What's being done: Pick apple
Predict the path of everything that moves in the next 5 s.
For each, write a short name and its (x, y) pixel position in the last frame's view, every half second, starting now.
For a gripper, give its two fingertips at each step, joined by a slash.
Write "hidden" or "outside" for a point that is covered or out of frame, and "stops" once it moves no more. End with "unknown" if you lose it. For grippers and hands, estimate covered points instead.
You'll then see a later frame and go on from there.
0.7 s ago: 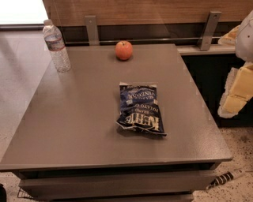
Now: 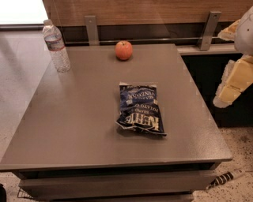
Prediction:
robot gripper: (218, 103)/(219, 36) (197, 84)/(208, 28) (176, 65)/(196, 19) (158, 51)/(186, 14) (154, 50)/(183, 14) (151, 49)/(181, 15) (143, 47)/(173, 17) (134, 45)/(163, 20) (126, 46)/(153, 24) (119, 49)/(143, 30) (114, 51)/(138, 33)

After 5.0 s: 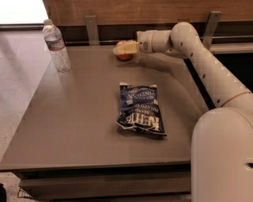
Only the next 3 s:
red apple: (124, 50) (124, 50) (122, 51) (120, 51) (118, 51) (118, 50) (120, 46)
robot gripper: (114, 51)/(138, 33) (111, 55)/(133, 38) (109, 56)/(128, 42) (109, 55)/(121, 45) (109, 55)/(117, 47) (109, 54)/(114, 46) (110, 50)/(115, 42)

